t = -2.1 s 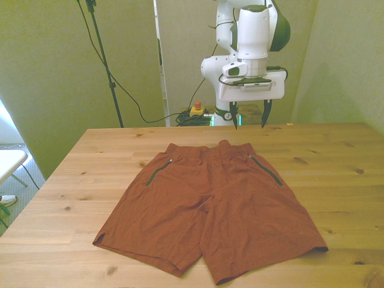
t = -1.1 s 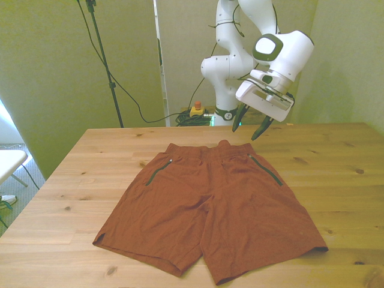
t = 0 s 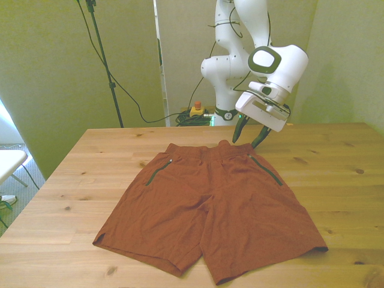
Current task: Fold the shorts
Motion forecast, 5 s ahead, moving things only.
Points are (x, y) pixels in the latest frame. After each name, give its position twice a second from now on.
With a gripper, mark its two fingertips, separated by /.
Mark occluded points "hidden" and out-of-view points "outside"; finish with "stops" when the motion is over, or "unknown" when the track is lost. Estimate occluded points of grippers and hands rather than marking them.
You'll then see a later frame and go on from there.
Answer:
rust-brown shorts: (211, 211) (211, 211) (211, 211) (211, 210) (207, 208) (200, 208) (193, 207) (190, 206) stops
gripper: (235, 141)/(252, 148) (236, 145)/(247, 150) (240, 149)/(244, 150) (245, 148)/(245, 148) (240, 123)/(240, 123) (208, 112)/(208, 112) (182, 132)/(182, 132) (171, 140)/(174, 142) (181, 116)/(197, 123) (249, 134)/(264, 143) (280, 164)/(290, 170)

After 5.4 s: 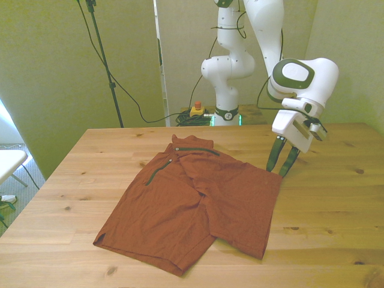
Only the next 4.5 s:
rust-brown shorts: (190, 206) (190, 206) (189, 206) (189, 206) (189, 206) (189, 204) (179, 207) (170, 210) (166, 211) (166, 212)
gripper: (270, 169)/(281, 175) (261, 175)/(274, 181) (263, 179)/(278, 185) (268, 183)/(276, 186) (271, 187)/(274, 188) (270, 181)/(270, 181) (226, 169)/(226, 169) (187, 174)/(187, 174) (128, 171)/(128, 171) (98, 172)/(100, 174)

